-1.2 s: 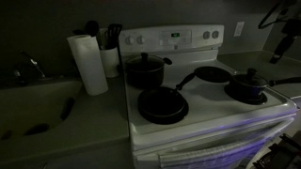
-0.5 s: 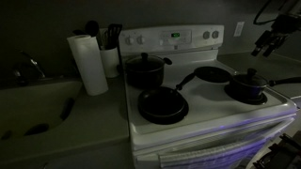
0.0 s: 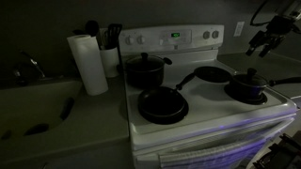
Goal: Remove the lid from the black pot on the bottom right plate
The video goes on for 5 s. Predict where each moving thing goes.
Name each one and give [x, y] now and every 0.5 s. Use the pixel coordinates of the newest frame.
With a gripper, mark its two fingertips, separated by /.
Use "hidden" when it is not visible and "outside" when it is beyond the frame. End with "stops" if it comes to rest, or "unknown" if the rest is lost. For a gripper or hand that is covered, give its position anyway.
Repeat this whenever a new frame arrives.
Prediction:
gripper: [260, 57]/[249, 55] [257, 61]/[241, 60] [255, 69]/[238, 67] [258, 70]/[239, 68] [256, 72]/[237, 69] [254, 73]/[235, 71] [254, 74]/[234, 71] [262, 74]/[240, 71] [260, 76]/[240, 73] [256, 73]/[237, 70] [253, 75]/[236, 71]

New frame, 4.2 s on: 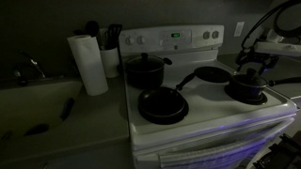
small glass lid with black knob: [250, 78] [249, 78] [248, 78] [248, 78] [252, 79] [254, 76] [249, 67] [229, 64] [214, 73] [210, 85] [209, 95]
gripper: [258, 74]/[239, 71] [254, 74]/[236, 71] [252, 74]/[239, 71] [249, 74]/[242, 72] [256, 74]/[247, 74] [257, 70]/[248, 69] [251, 61]/[243, 61] [231, 57]/[223, 57] [213, 67]/[206, 67] [208, 79]/[201, 79] [209, 90]/[202, 89]

